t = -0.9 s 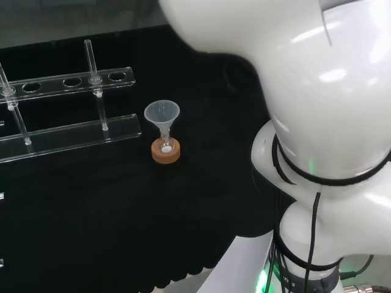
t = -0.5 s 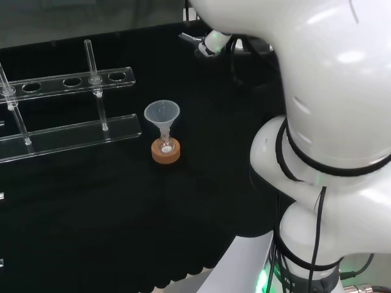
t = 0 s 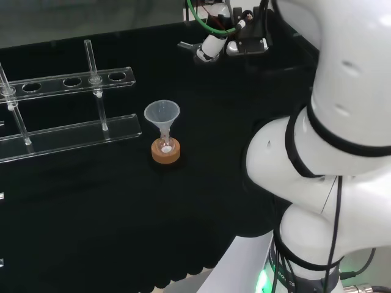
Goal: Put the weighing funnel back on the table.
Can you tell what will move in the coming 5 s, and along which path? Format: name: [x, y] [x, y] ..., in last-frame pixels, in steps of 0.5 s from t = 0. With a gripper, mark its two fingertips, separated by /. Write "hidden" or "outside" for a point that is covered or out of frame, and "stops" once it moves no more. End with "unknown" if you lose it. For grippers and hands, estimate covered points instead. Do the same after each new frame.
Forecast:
clear glass weighing funnel: [200, 52] [202, 62] [200, 70] [198, 78] [198, 85] [197, 92] [194, 98] [189, 102] [187, 106] [186, 109] [186, 109]
robot gripper: [201, 57]/[209, 59] [203, 65]/[210, 67] [200, 73]/[208, 74] [198, 80]/[205, 82] [197, 88]/[204, 89] [196, 95]/[203, 96] [193, 101]/[200, 102] [189, 105]/[196, 107] [186, 109]/[193, 110] stops

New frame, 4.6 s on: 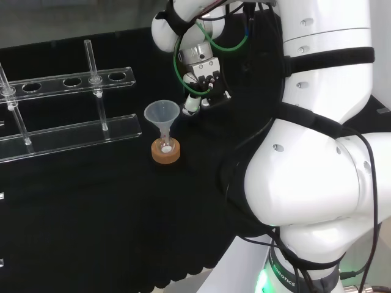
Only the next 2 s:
robot gripper: [185, 112]/[192, 114] [185, 111]/[192, 112] [184, 109]/[192, 111] [185, 104]/[194, 106] [188, 96]/[196, 98]

